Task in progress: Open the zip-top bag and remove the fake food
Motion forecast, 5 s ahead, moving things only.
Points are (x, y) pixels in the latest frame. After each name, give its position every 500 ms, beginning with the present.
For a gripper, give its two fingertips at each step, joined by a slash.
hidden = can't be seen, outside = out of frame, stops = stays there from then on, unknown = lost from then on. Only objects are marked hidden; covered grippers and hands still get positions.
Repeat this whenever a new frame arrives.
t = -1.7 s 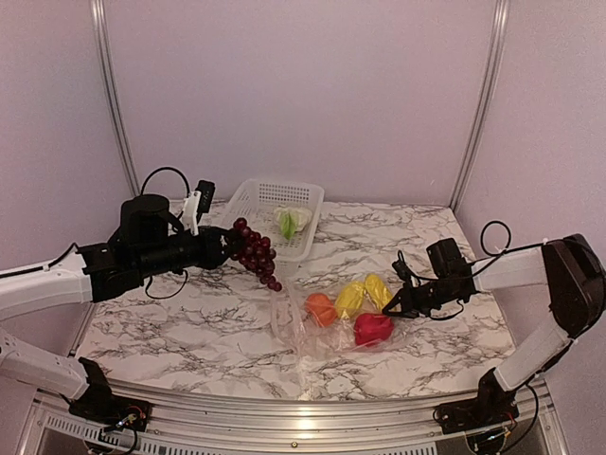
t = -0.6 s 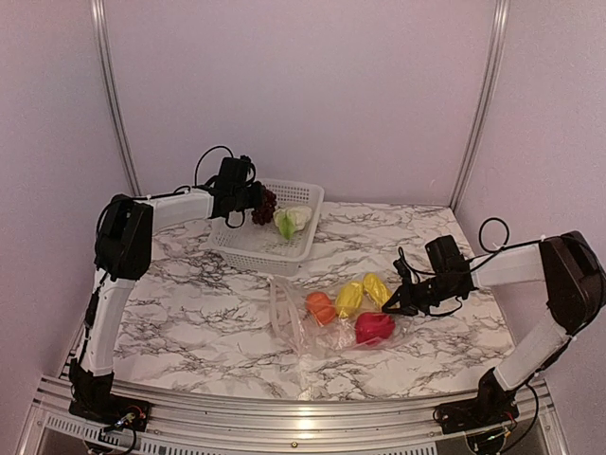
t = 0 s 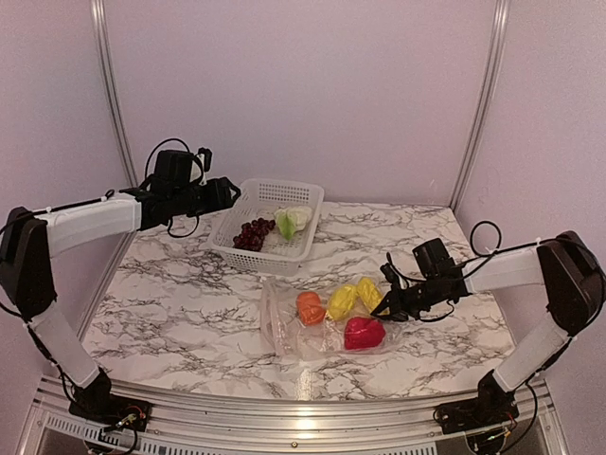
clear zip-top bag: (327, 318) (321, 321) (319, 324) (323, 325) (325, 324) (324, 324) (320, 323) (318, 325) (316, 326) (311, 326) (308, 326)
small orange pumpkin: (311, 308) (305, 310) (301, 313) (303, 312) (286, 302) (255, 279) (244, 208) (257, 193) (264, 205) stops
yellow squash: (341, 302) (337, 307) (332, 311) (330, 311) (330, 312) (329, 315) (329, 315) (329, 315) (328, 315) (323, 314) (320, 314)
yellow corn cob: (370, 296) (367, 302) (362, 307) (356, 307) (358, 306) (361, 307) (361, 307) (360, 306) (357, 306) (352, 305) (348, 304)
red bell pepper: (364, 333) (357, 339) (350, 343) (344, 343) (344, 342) (348, 344) (350, 344) (351, 343) (352, 342) (347, 342) (344, 341)
robot's left gripper: (219, 199)/(239, 193) (220, 286)/(228, 284) (267, 316)/(273, 315) (292, 312)/(312, 308) (280, 315)/(296, 315) (243, 291)/(256, 289) (240, 199)/(254, 193) (250, 208)/(264, 204) (237, 205)/(259, 198) (208, 281)/(218, 279) (228, 316)/(234, 314)
robot's right gripper: (371, 317)/(371, 317) (366, 325)/(366, 325) (358, 330)/(358, 330) (348, 327)/(348, 327) (349, 329)/(349, 329) (362, 327)/(362, 327) (362, 325)/(362, 325) (362, 321)/(362, 321) (358, 322)/(358, 322) (353, 319)/(353, 319) (349, 318)/(349, 318)

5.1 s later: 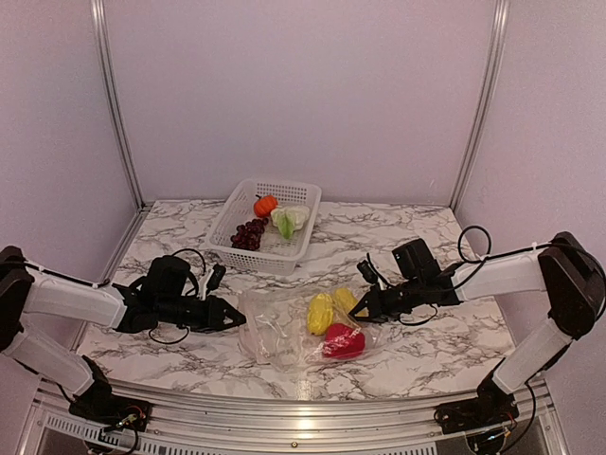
clear zip-top bag: (308, 326) (321, 328) (329, 327) (332, 327) (326, 327) (324, 326) (325, 324) (327, 327) (324, 326) (320, 320) (326, 311)
yellow squash: (319, 314) (317, 313) (320, 306) (323, 301) (305, 305) (296, 305) (294, 309) (297, 310) (287, 310) (271, 305) (237, 293)
yellow corn cob: (347, 304) (345, 304) (343, 303) (337, 300) (341, 304) (339, 310) (336, 309) (341, 309) (341, 308) (348, 304) (365, 300)
red bell pepper: (343, 341) (340, 342) (340, 342) (333, 342) (328, 343) (329, 343) (331, 342) (334, 340) (337, 340) (343, 334) (355, 327)
robot's left gripper: (240, 322)/(246, 320) (288, 326)/(294, 325) (308, 319)/(324, 318) (306, 313)/(330, 313) (288, 316)/(304, 317) (279, 314)/(293, 318) (276, 320)/(289, 325) (272, 320)/(292, 329) (262, 324)/(273, 330) (247, 320)/(256, 326) (217, 314)/(227, 318)
robot's right gripper: (348, 317)/(348, 317) (341, 323)/(341, 323) (336, 324)/(336, 324) (325, 328)/(325, 328) (344, 326)/(344, 326) (352, 312)/(352, 312) (353, 306)/(353, 306) (356, 309)/(356, 309) (357, 310)/(357, 310) (365, 302)/(365, 302) (378, 299)/(378, 299)

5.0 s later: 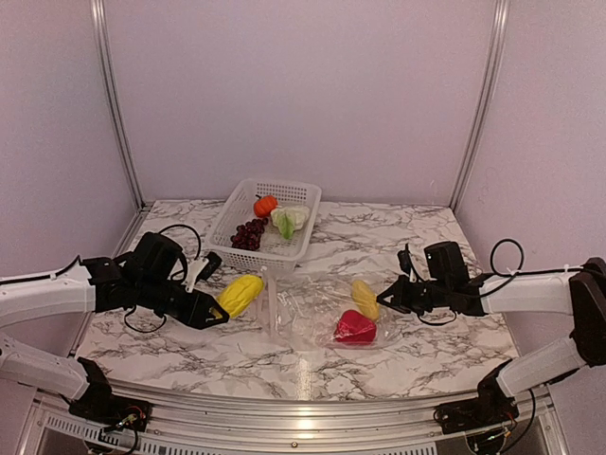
clear zip-top bag: (326, 311) (326, 311) (326, 311) (323, 311) (321, 311) (315, 311) (307, 309) (303, 304) (311, 310) (318, 322) (317, 325)
yellow squash: (237, 297) (242, 223) (261, 213) (271, 234) (278, 246) stops
yellow corn cob: (365, 300) (365, 300) (365, 300) (363, 299) (360, 299) (352, 299) (331, 301) (310, 301) (309, 303) (312, 305) (307, 309)
red bell pepper: (355, 327) (355, 327) (355, 327) (353, 327) (351, 327) (345, 327) (327, 323) (310, 319) (312, 322) (311, 324) (303, 330)
robot's left gripper: (217, 314)/(227, 318) (226, 243)/(237, 242) (248, 231)/(259, 228) (248, 239)/(268, 234) (229, 253)/(243, 249) (234, 305)/(242, 303) (263, 311)/(269, 307) (267, 324)/(275, 318) (274, 320)/(284, 313) (292, 319)/(304, 315) (298, 321)/(310, 320)
robot's right gripper: (378, 299)/(378, 299) (378, 299)/(378, 299) (377, 299)/(377, 299) (373, 302)/(373, 302) (369, 300)/(369, 300) (364, 299)/(364, 299) (345, 290)/(345, 290) (324, 269)/(324, 269) (335, 298)/(335, 298) (337, 330)/(337, 330) (326, 333)/(326, 333)

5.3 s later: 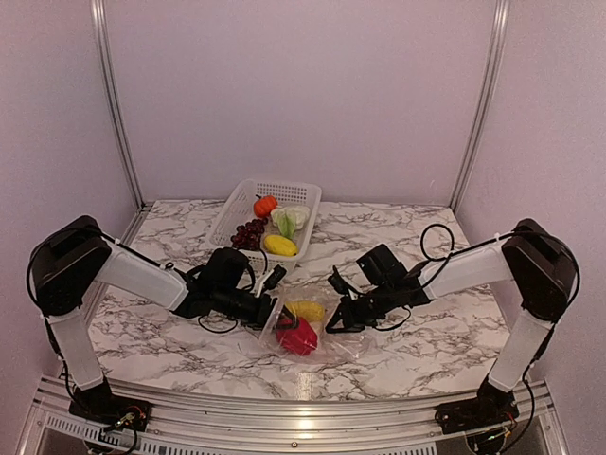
clear zip-top bag: (315, 325) (313, 323) (316, 322) (320, 322) (321, 322) (321, 322) (320, 322) (317, 319) (319, 318) (323, 318) (327, 317)
red bell pepper: (296, 336) (275, 317) (249, 294) (252, 237) (257, 235) (264, 248) stops
robot's left gripper: (288, 325)/(297, 324) (272, 314)/(281, 313) (236, 285)/(245, 283) (240, 216)/(249, 212) (248, 228)/(258, 226) (255, 241)/(268, 238) (230, 232)/(249, 227) (222, 285)/(237, 292) (251, 298)/(257, 312) (286, 305)/(291, 324) (297, 286)/(305, 315)
robot's right gripper: (327, 330)/(327, 330) (330, 329)/(330, 329) (345, 324)/(345, 324) (346, 324)/(346, 324) (348, 323)/(348, 323) (347, 322)/(347, 322) (347, 322)/(347, 322) (344, 318)/(344, 318) (340, 312)/(340, 312) (338, 323)/(338, 323) (337, 323)/(337, 323)

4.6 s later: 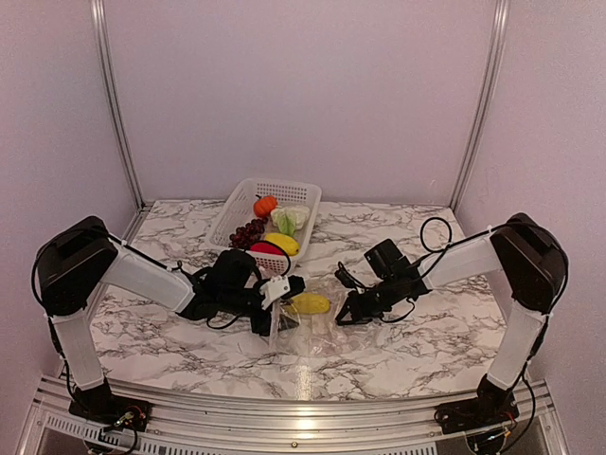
clear zip-top bag: (324, 318) (327, 317) (324, 323) (328, 320) (330, 313) (331, 312) (332, 311) (333, 311) (336, 311) (337, 311) (341, 313)
yellow corn cob: (306, 303) (306, 302) (298, 313) (272, 312) (244, 291) (246, 258) (257, 236) (262, 225) stops
robot's left gripper: (291, 303)/(296, 325) (301, 287)/(309, 317) (293, 313)/(296, 328) (261, 313)/(267, 328) (231, 303)/(241, 314) (247, 214)/(261, 216) (249, 223)/(266, 223) (237, 220)/(261, 220) (244, 293)/(266, 293) (273, 312)/(288, 309) (281, 315)/(281, 315)
robot's right gripper: (337, 322)/(337, 322) (337, 323)/(337, 323) (340, 325)/(340, 325) (351, 321)/(351, 321) (360, 310)/(360, 310) (361, 306)/(361, 306) (367, 300)/(367, 300) (380, 292)/(387, 294) (380, 291)/(391, 296) (375, 298)/(385, 303) (398, 303)/(398, 303)

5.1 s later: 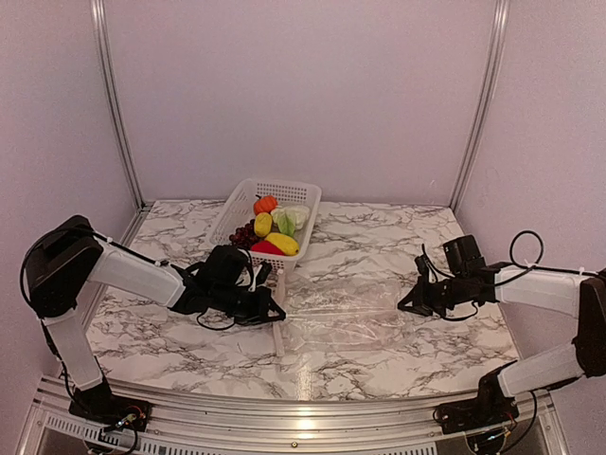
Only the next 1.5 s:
robot's left gripper: (283, 316)/(283, 316) (289, 317)/(298, 315) (251, 271)/(284, 267) (181, 210)/(213, 195)
robot's right gripper: (400, 305)/(400, 305) (403, 319)/(405, 320) (411, 262)/(431, 269) (412, 198)/(434, 205)

